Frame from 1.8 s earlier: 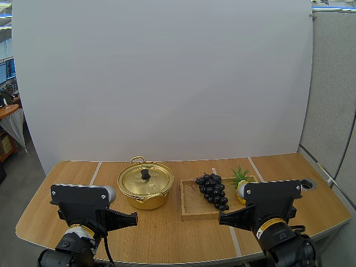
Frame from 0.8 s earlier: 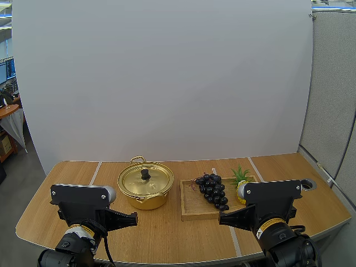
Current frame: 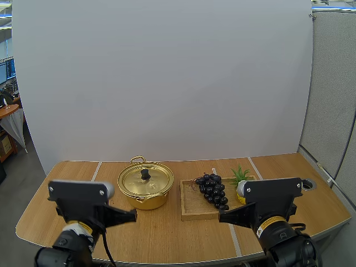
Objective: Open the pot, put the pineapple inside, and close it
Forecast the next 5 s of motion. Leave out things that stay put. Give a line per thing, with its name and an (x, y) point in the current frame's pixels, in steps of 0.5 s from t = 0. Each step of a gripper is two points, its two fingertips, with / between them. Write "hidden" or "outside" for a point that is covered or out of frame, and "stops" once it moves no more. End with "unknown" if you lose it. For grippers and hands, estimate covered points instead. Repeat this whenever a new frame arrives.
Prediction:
left gripper: (95, 188)/(98, 188) (84, 150)/(88, 150) (82, 122)/(86, 123) (107, 122)/(110, 123) (125, 141)/(128, 142) (125, 152)/(143, 149) (131, 148)/(153, 142) (136, 163)/(156, 156) (138, 174)/(157, 165) (140, 177)/(153, 170) (142, 173)/(150, 170)
right gripper: (257, 189)/(260, 189) (270, 148)/(274, 148) (279, 126)/(283, 126) (273, 145)/(276, 145) (270, 149)/(274, 150) (258, 148)/(284, 149) (252, 148)/(290, 149) stops

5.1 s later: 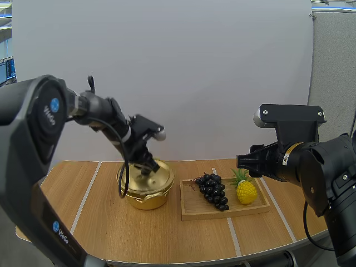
gold pot lid with black knob: (145, 175) (139, 91) (110, 6) (101, 0) stops
yellow toy pineapple: (245, 187) (245, 187) (245, 187) (245, 187) (245, 187) (245, 187) (245, 187) (245, 187) (245, 187) (244, 188) (223, 162)
left gripper: (142, 172)/(150, 169) (134, 88)/(142, 85) (106, 3)/(115, 1) outside outside outside outside outside outside outside outside
right gripper: (252, 148)/(290, 149) (252, 148)/(290, 149) (252, 148)/(290, 149) (252, 149)/(289, 149) (242, 136)/(275, 136) (241, 152)/(272, 150) (238, 167)/(267, 163) (234, 180)/(262, 176) (232, 187)/(260, 182) (233, 194)/(255, 189) (212, 170)/(235, 164)

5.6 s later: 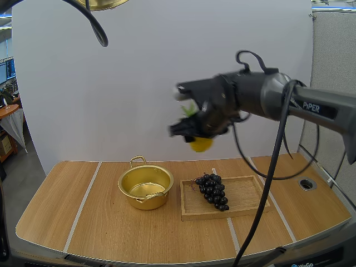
yellow toy pineapple: (197, 132) (148, 149) (146, 173) (147, 183) (147, 188) stops
right gripper: (188, 140)/(211, 134) (139, 157)/(161, 150) (137, 181)/(159, 174) (139, 190)/(160, 182) (138, 194)/(162, 185) (136, 177)/(163, 167) (157, 151)/(191, 141) (184, 125)/(227, 117) (208, 145)/(251, 134) (232, 165)/(274, 152) (242, 174)/(284, 159)

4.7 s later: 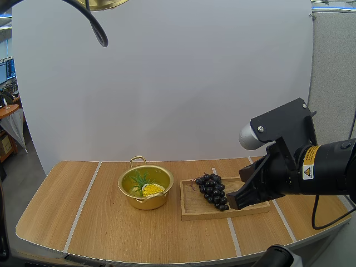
gold pot lid with black knob: (101, 0) (101, 0) (103, 4) (118, 53) (133, 124) (138, 150) (140, 163) (143, 170) (146, 177) stops
left gripper: outside outside outside (115, 48)/(124, 46) (130, 120)/(138, 117) (134, 146)/(142, 143) (136, 160)/(144, 158) (139, 168)/(147, 165) (142, 175)/(150, 173) (141, 177)/(152, 172) (134, 155)/(151, 146)

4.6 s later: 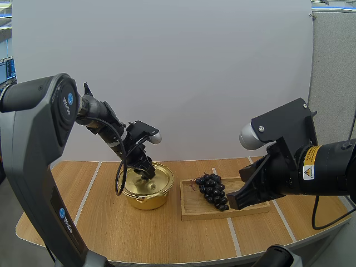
left gripper: (140, 177)/(153, 172) (133, 150)/(151, 140) (118, 90)/(141, 70) (92, 59)/(131, 47) (61, 57)/(120, 52) (34, 78)/(102, 73) (34, 91)/(84, 87) (74, 129)/(93, 128) (92, 164)/(96, 164) (94, 181)/(98, 181) (95, 189)/(99, 189)
right gripper: (242, 174)/(284, 159) (242, 174)/(284, 159) (242, 174)/(284, 159) (245, 171)/(288, 157) (263, 150)/(305, 141) (294, 106)/(336, 104) (305, 81)/(340, 80) (271, 120)/(284, 122) (258, 175)/(262, 175) (257, 187)/(260, 187) (256, 190)/(259, 190)

